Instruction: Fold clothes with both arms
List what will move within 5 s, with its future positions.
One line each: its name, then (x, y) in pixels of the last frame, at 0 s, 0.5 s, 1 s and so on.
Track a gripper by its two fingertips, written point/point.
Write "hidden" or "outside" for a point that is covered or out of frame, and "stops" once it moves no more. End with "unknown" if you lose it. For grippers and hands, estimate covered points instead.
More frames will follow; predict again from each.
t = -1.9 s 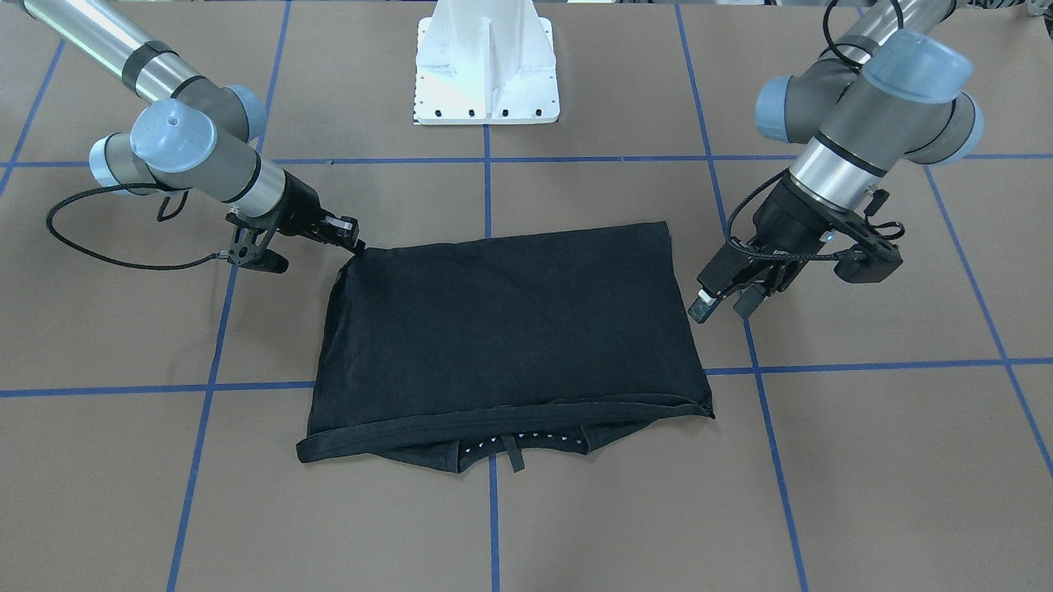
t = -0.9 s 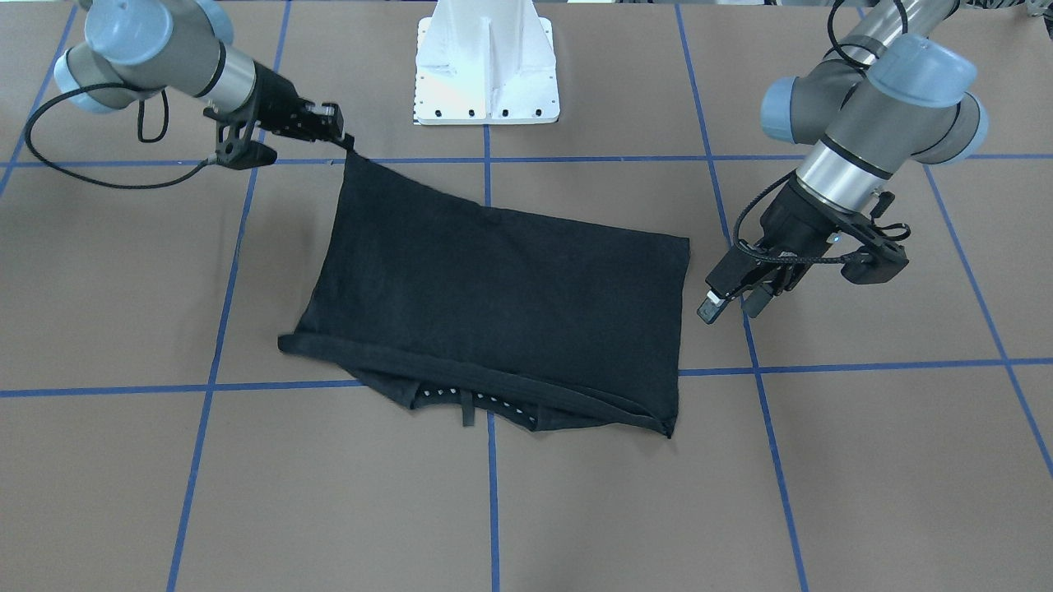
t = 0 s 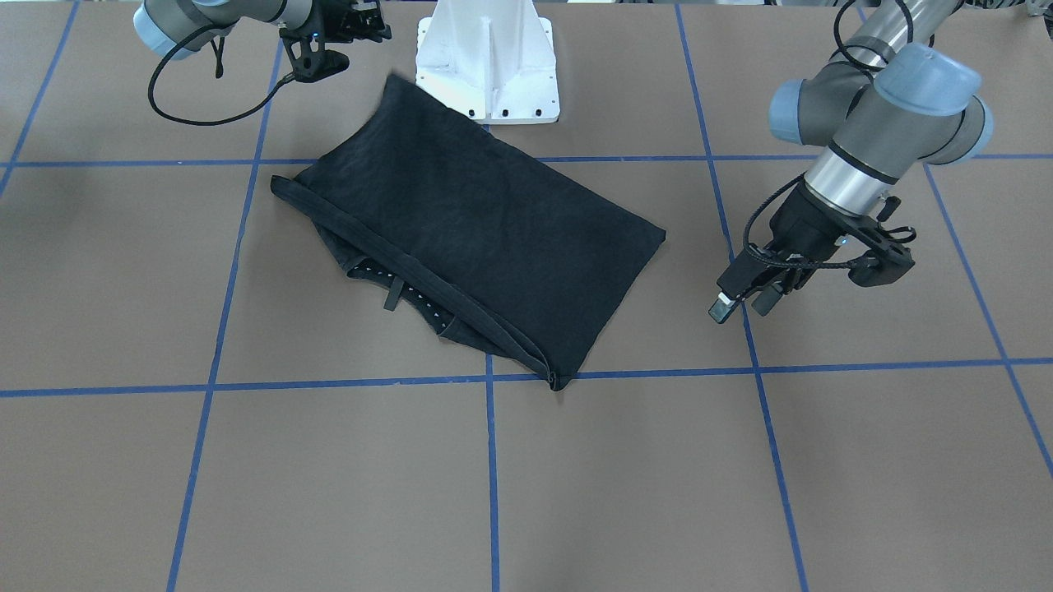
black T-shirt: (469, 233) (469, 233) (469, 233) (469, 233) (469, 233) (469, 233) (469, 233) (487, 242) (494, 268) (495, 297) (496, 317)
robot's left gripper: (755, 313)/(715, 319) (741, 280)/(702, 282) (697, 236)/(661, 242) (673, 227)/(639, 237) (671, 227)/(637, 238) (662, 228)/(636, 237) (646, 228)/(645, 228) (665, 245)/(665, 245) (671, 309)/(670, 309) (646, 374)/(645, 374) (622, 446)/(622, 446)
robot's right gripper: (389, 33)/(383, 36) (390, 60)/(355, 76) (384, 121)/(344, 139) (383, 142)/(343, 159) (383, 143)/(344, 161) (383, 143)/(343, 160) (381, 144)/(341, 161) (379, 145)/(339, 162) (377, 148)/(337, 165) (373, 151)/(334, 167) (371, 157)/(331, 173)

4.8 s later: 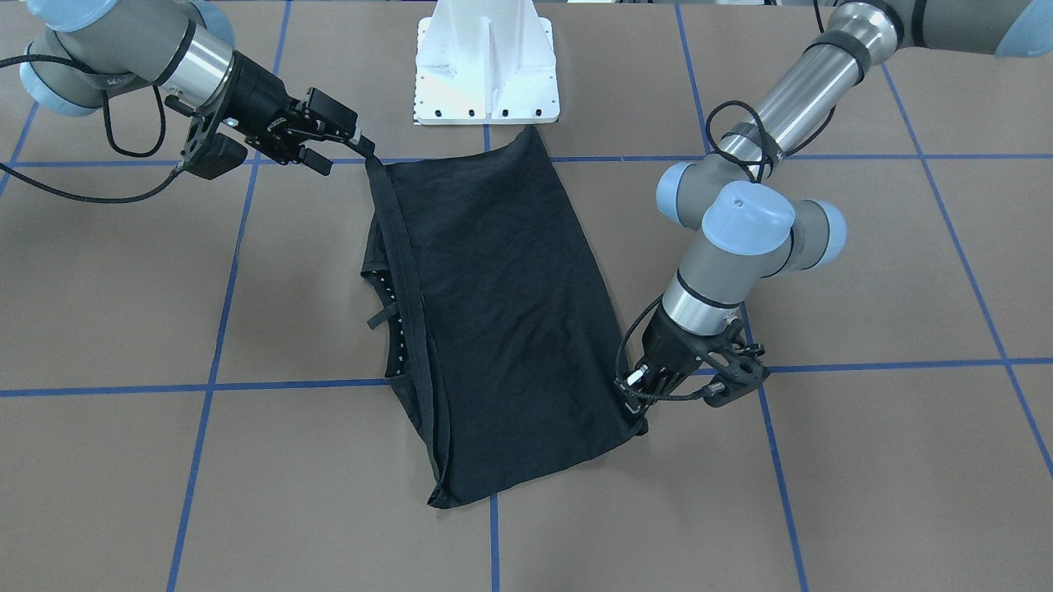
black T-shirt: (495, 312) (498, 323) (500, 334) (502, 344) stops
robot's left gripper: (632, 416)/(632, 416) (617, 470)/(617, 471) (619, 486)/(617, 486) (670, 481)/(630, 489) (736, 461)/(686, 466) (758, 454)/(708, 459) stops
robot's right gripper: (372, 153)/(333, 170) (370, 159)/(331, 175) (371, 162)/(331, 177) (383, 175)/(341, 194) (428, 183)/(379, 203) (445, 179)/(395, 196) (444, 177)/(393, 191) (431, 181)/(382, 193) stops

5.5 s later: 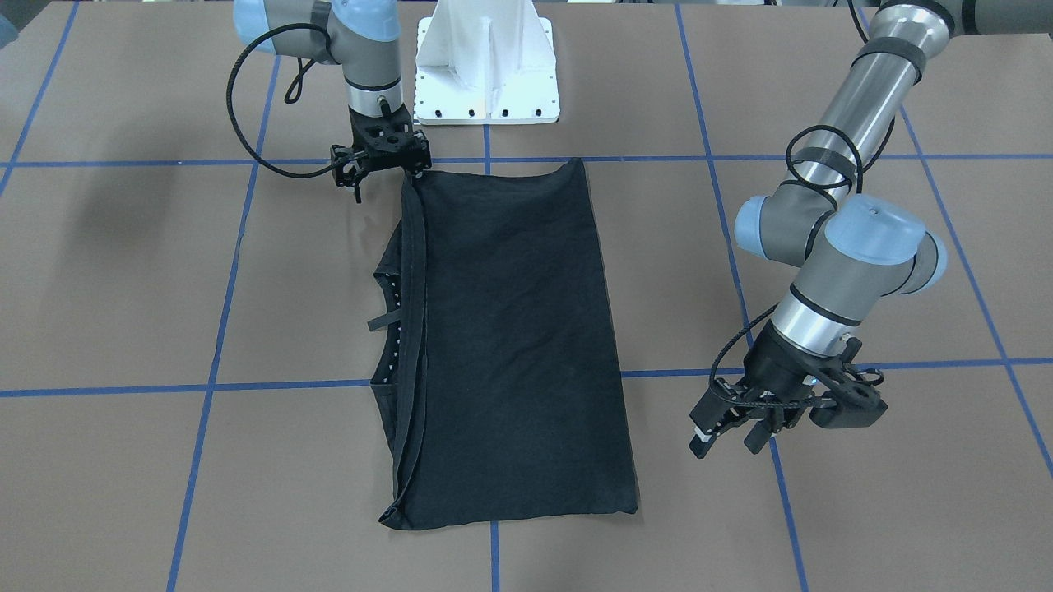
robot's left gripper: (748, 450)/(697, 453) (741, 447)/(690, 449) (741, 445)/(690, 447) (741, 444)/(690, 446) (739, 443)/(688, 445) (739, 443)/(688, 445) (734, 441)/(683, 441) stops
robot's right gripper: (411, 188)/(361, 200) (378, 196)/(325, 207) (399, 197)/(344, 210) (425, 214)/(371, 227) (417, 222)/(364, 235) (412, 226)/(359, 238) (395, 234)/(341, 244) (372, 243)/(316, 253) (381, 249)/(323, 261) (428, 278)/(370, 291) (429, 289)/(373, 301)

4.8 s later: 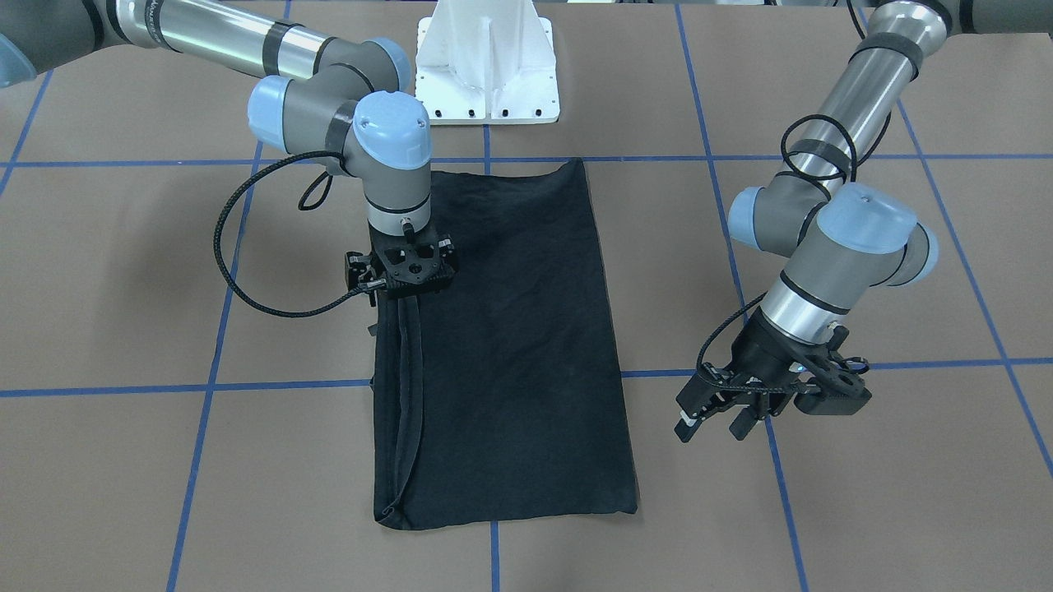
robot's left gripper: (732, 436)/(682, 437) (731, 436)/(681, 437) (728, 433)/(678, 434) (726, 432)/(675, 432) (725, 431)/(674, 432) (726, 431)/(675, 431) (726, 431)/(675, 431) (719, 416)/(668, 412) (716, 400)/(664, 392) stops
robot's right gripper: (433, 289)/(375, 301) (424, 287)/(368, 298) (411, 284)/(355, 295) (399, 286)/(344, 297) (385, 288)/(329, 300) (378, 292)/(321, 303) (387, 303)/(327, 315) (399, 331)/(338, 344) (410, 357)/(349, 372) (403, 375)/(343, 388) (379, 389)/(317, 403)

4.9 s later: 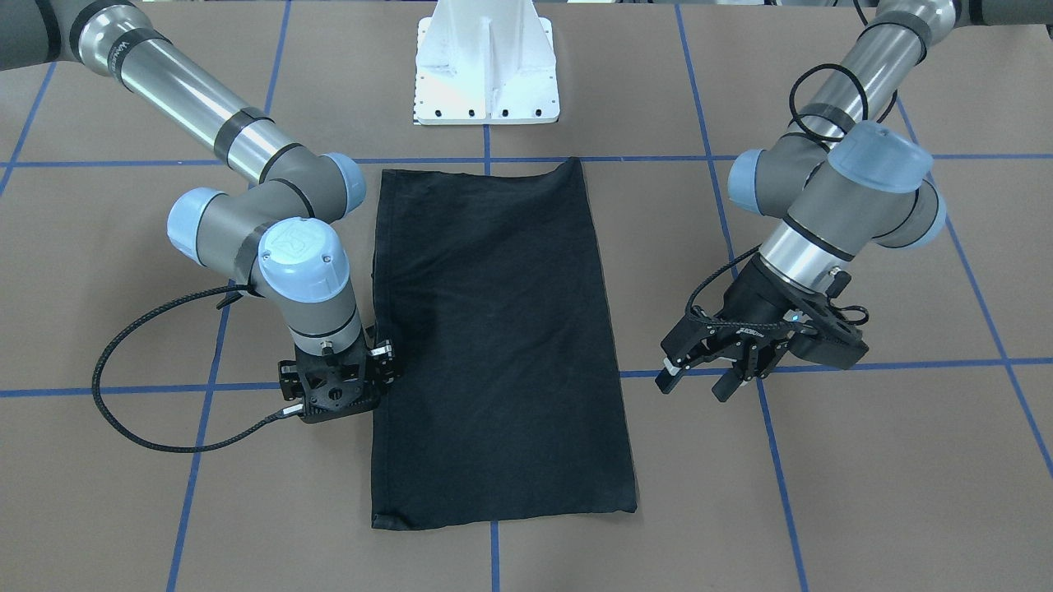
robot's left gripper: (715, 398)/(663, 389) (714, 396)/(662, 387) (694, 331)/(646, 321) (626, 222)/(589, 215) (588, 170)/(556, 170) (585, 157)/(554, 159) (584, 156)/(553, 159) (584, 160)/(553, 164) (581, 162)/(553, 166) stops
robot's right gripper: (383, 387)/(321, 401) (364, 394)/(301, 409) (363, 351)/(298, 368) (350, 260)/(290, 272) (379, 193)/(323, 202) (384, 161)/(330, 171) stops

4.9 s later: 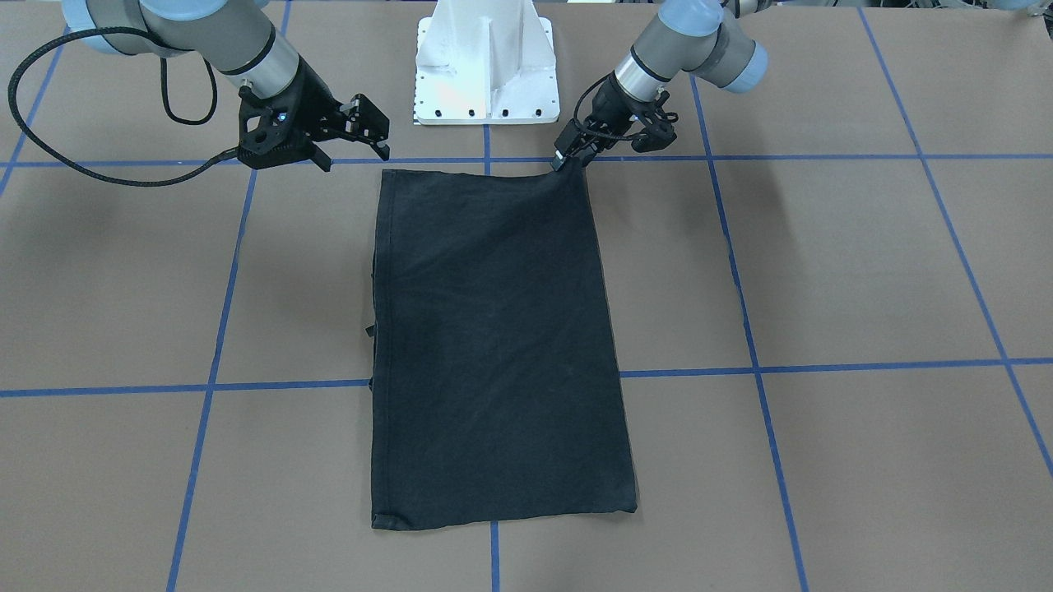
robot's left gripper: (577, 165)/(553, 169) (571, 166)/(551, 169) (559, 167)/(558, 167) stops
robot's right gripper: (386, 156)/(332, 167) (385, 156)/(332, 167) (385, 158)/(331, 168) (398, 161)/(347, 163) (418, 163)/(368, 163) (415, 176)/(367, 173) (427, 182)/(378, 179) (431, 184)/(382, 181) (428, 188)/(380, 183) (427, 188)/(380, 184) (422, 190)/(391, 187)

